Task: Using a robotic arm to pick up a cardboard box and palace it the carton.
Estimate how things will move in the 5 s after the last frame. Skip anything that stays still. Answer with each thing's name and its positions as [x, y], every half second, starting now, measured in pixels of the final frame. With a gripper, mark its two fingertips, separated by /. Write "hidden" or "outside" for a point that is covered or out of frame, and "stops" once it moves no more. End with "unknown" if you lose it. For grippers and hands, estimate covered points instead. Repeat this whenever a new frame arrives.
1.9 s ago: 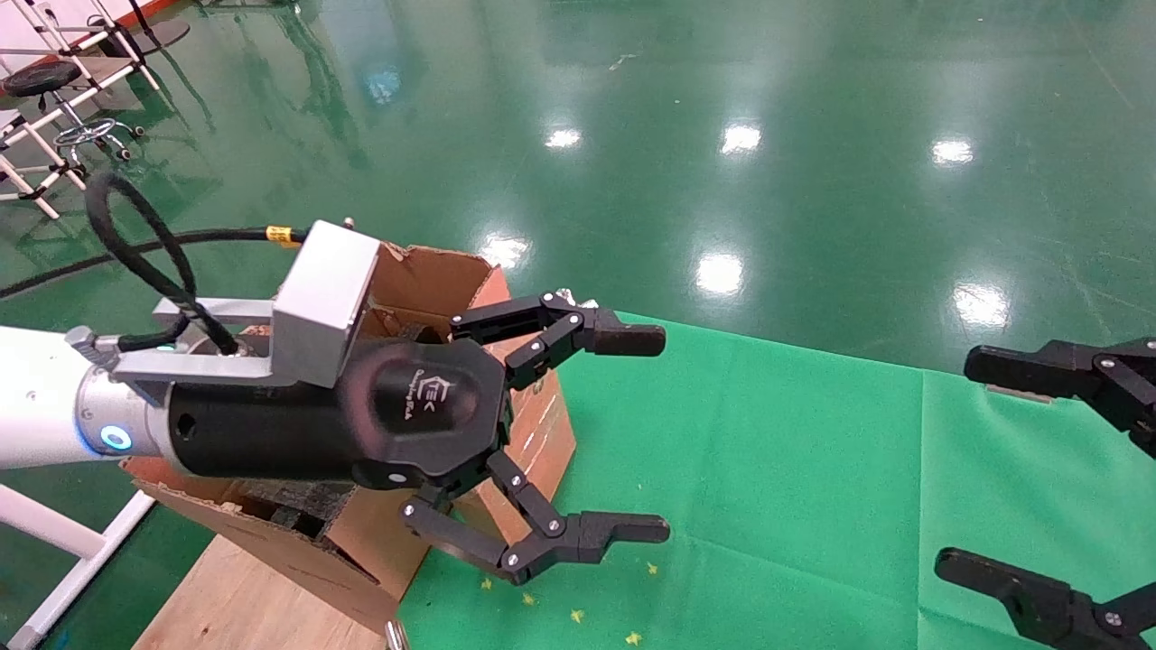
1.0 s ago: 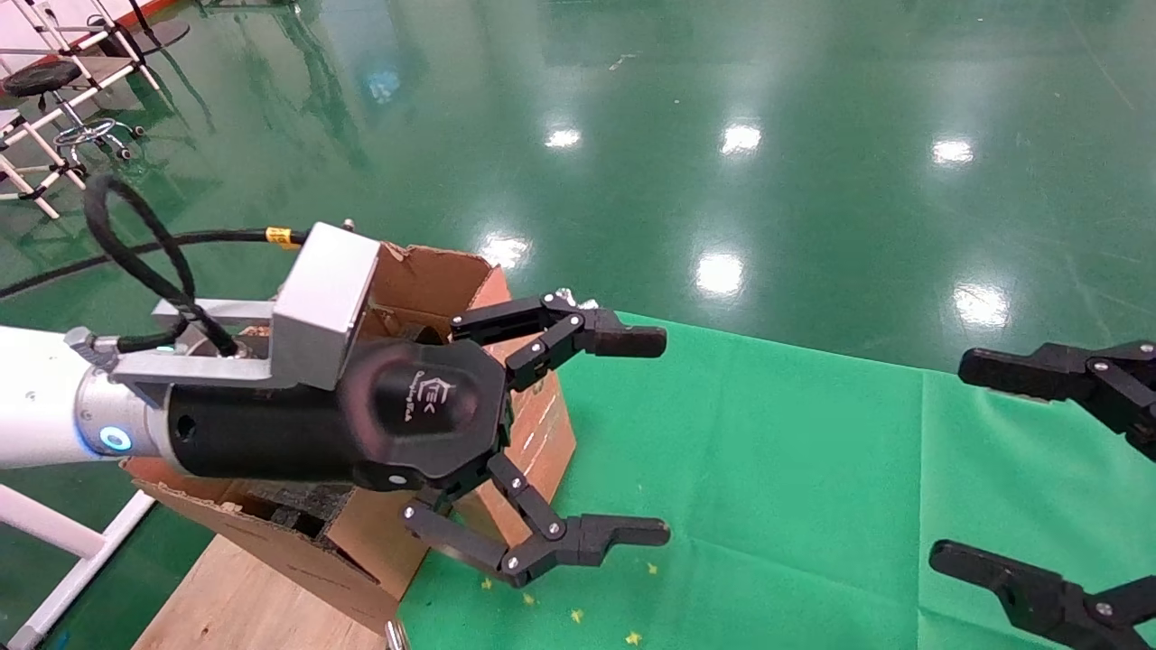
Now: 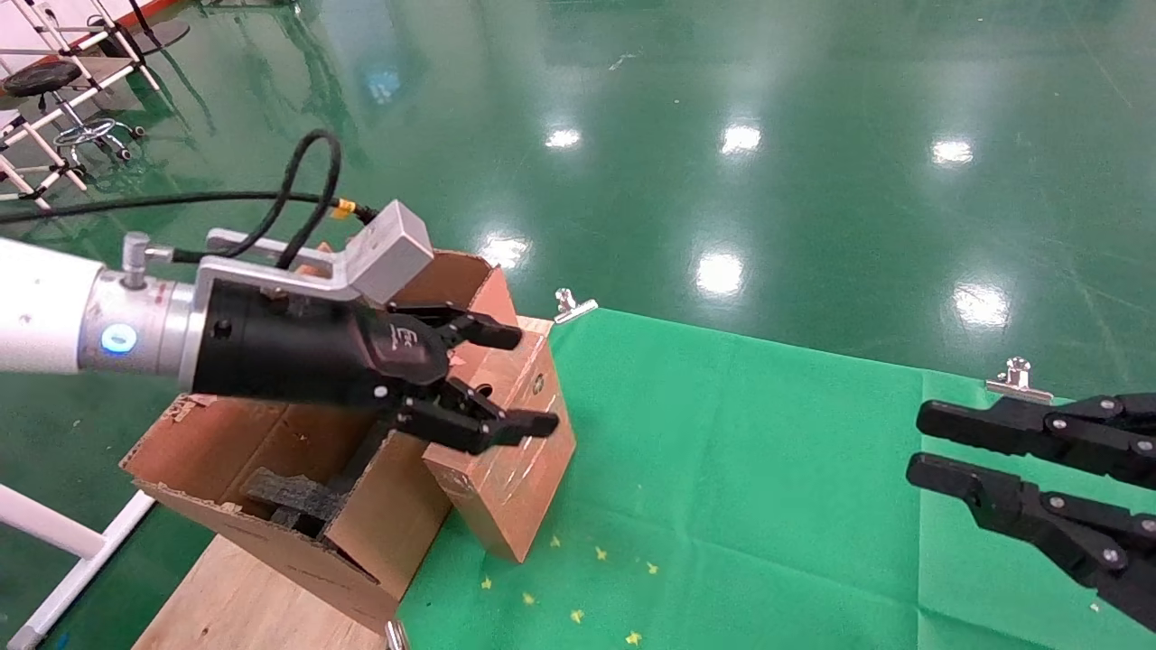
small brown cardboard box: [500, 444] [500, 444] [500, 444] [500, 444] [500, 444] [506, 451] [415, 321] [324, 191] [261, 221] [242, 305] [251, 350]
robot's left gripper: [545, 414]/[522, 343] [509, 398]/[473, 347] [511, 441]/[475, 392] [507, 454]/[473, 403] [509, 451]/[478, 407] [508, 443]/[490, 416] [519, 323]/[510, 313] [353, 121]/[344, 114] [250, 220]/[241, 215] [237, 286]/[228, 282] [231, 321]/[223, 318]
robot's right gripper: [1094, 532]/[1101, 469] [1091, 506]/[1093, 491] [1091, 503]/[1092, 493] [1091, 505]/[1093, 491] [1094, 530]/[1101, 470] [1117, 585]/[1132, 437] [1144, 620]/outside stops

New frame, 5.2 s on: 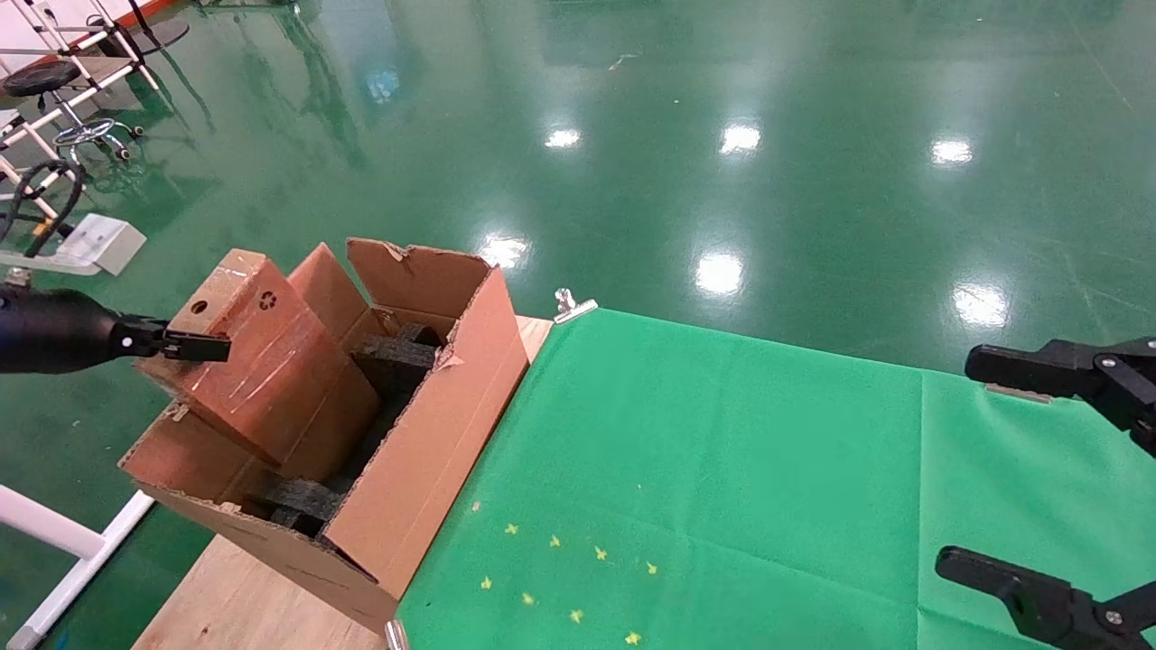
small brown cardboard box: [258, 367] [269, 380] [280, 393] [290, 404] [298, 412] [304, 419] [305, 421] [306, 420] [326, 441] [354, 473] [354, 473]
robot's left gripper: [233, 334]/[225, 331] [248, 358]/[240, 355] [269, 379]/[261, 377] [287, 397]/[281, 395] [301, 414]/[295, 412] [307, 424]/[300, 422] [308, 424]/[301, 422] [312, 424]/[294, 418] [319, 415]/[282, 403] [332, 362]/[285, 346] [421, 271]/[382, 260]

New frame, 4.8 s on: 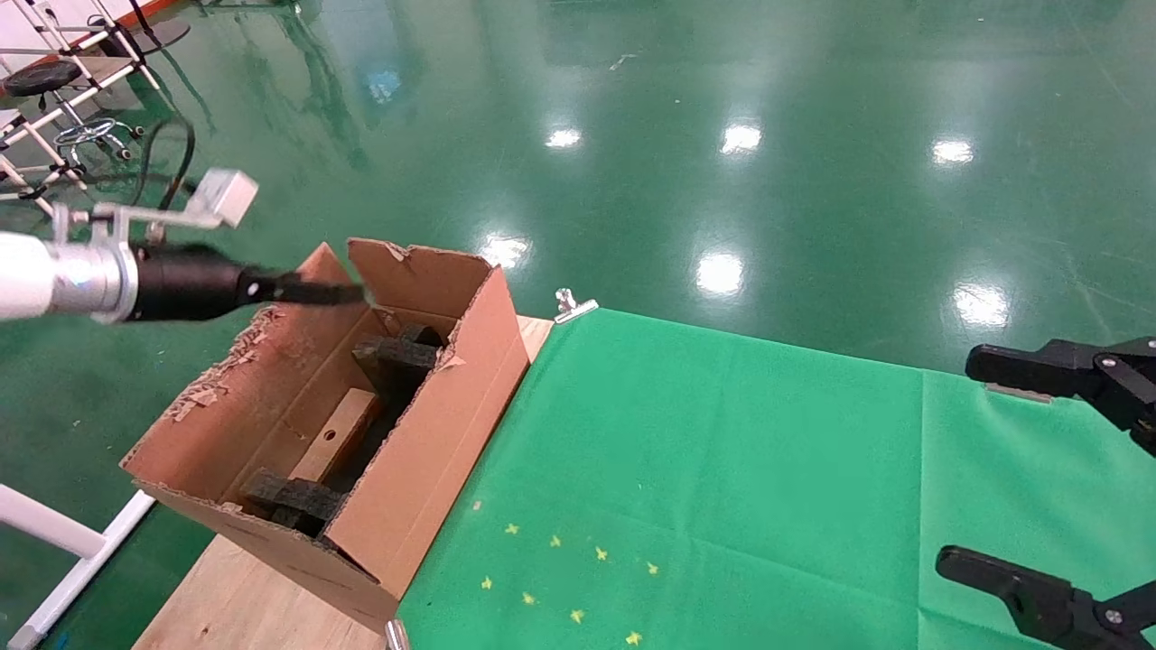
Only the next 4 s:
robot's left gripper: [377, 301]/[333, 287] [470, 251]/[440, 244] [492, 251]/[466, 240] [532, 276]/[508, 241] [576, 324]/[558, 258] [622, 407]/[612, 298] [660, 522]/[661, 361] stops

